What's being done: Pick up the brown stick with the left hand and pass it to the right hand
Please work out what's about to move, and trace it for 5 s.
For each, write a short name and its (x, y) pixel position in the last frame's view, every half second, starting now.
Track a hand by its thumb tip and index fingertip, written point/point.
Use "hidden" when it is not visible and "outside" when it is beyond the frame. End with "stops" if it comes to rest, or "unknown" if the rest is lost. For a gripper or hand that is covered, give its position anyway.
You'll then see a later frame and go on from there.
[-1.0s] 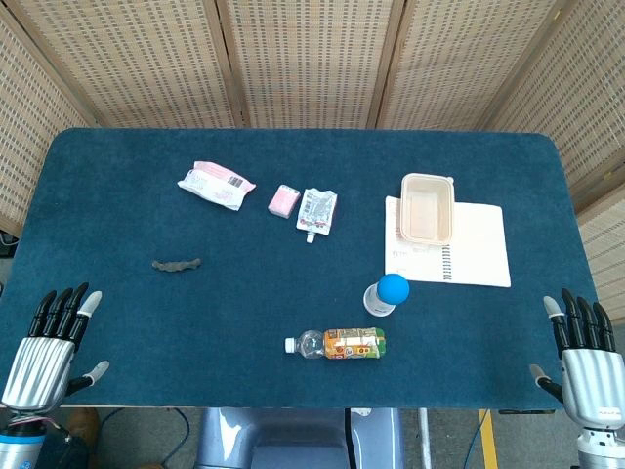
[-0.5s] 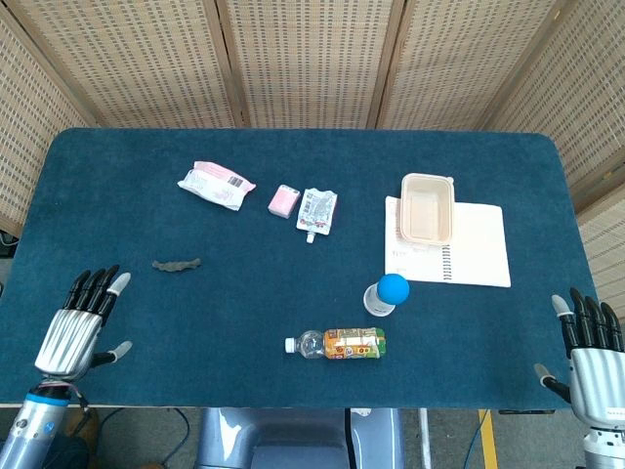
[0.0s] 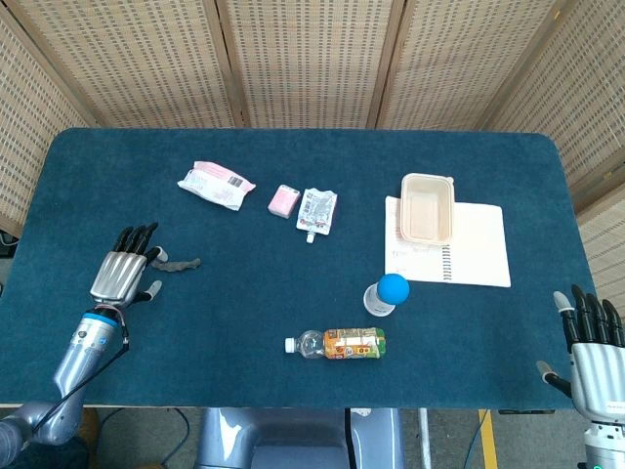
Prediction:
brown stick: (177, 265) (177, 265) (177, 265) (177, 265) (177, 265) (177, 265) (180, 265) (186, 265) (198, 262) (256, 275) (313, 286)
left robot hand: (159, 282)/(166, 259) (163, 278)/(169, 258) (163, 273)/(169, 257) (162, 273)/(165, 259) (163, 272)/(167, 260) (165, 271)/(168, 261) (167, 271)/(169, 262) (172, 269)/(175, 262) (183, 266)/(187, 259) (242, 281)/(247, 271) (299, 291)/(304, 282)
right robot hand: (539, 362)/(557, 292) (529, 362)/(542, 292) (529, 362)/(542, 292) (530, 362)/(543, 292) (528, 362)/(541, 292) (528, 362)/(540, 293) (527, 363)/(539, 294) (525, 362)/(537, 293) (523, 358)/(534, 289) (472, 331)/(464, 269) (400, 308)/(383, 268)

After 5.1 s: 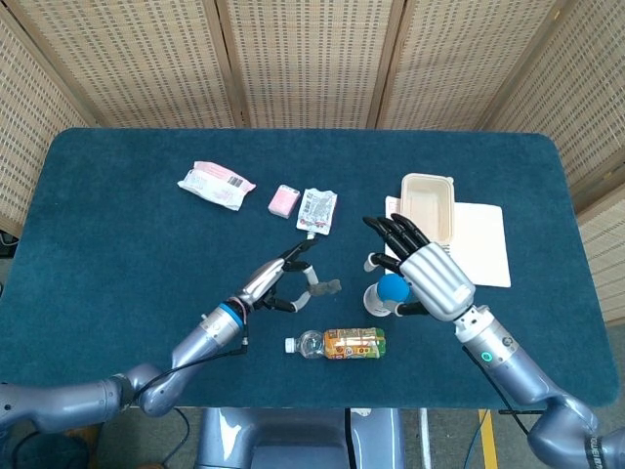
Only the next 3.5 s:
brown stick: (324, 288) (330, 287) (326, 289) (326, 290) (326, 292) (327, 292) (330, 287) (347, 276)
left robot hand: (310, 292)/(314, 283) (314, 292)/(320, 282) (310, 292)/(315, 284) (310, 294)/(315, 285) (311, 296)/(316, 287) (311, 295)/(316, 286) (303, 285)/(308, 279) (273, 261)/(278, 257)
right robot hand: (385, 304)/(367, 269) (347, 300)/(331, 278) (339, 297)/(326, 280) (329, 292)/(326, 284) (326, 294)/(323, 287) (327, 294)/(325, 288) (336, 290)/(335, 284) (372, 281)/(367, 275)

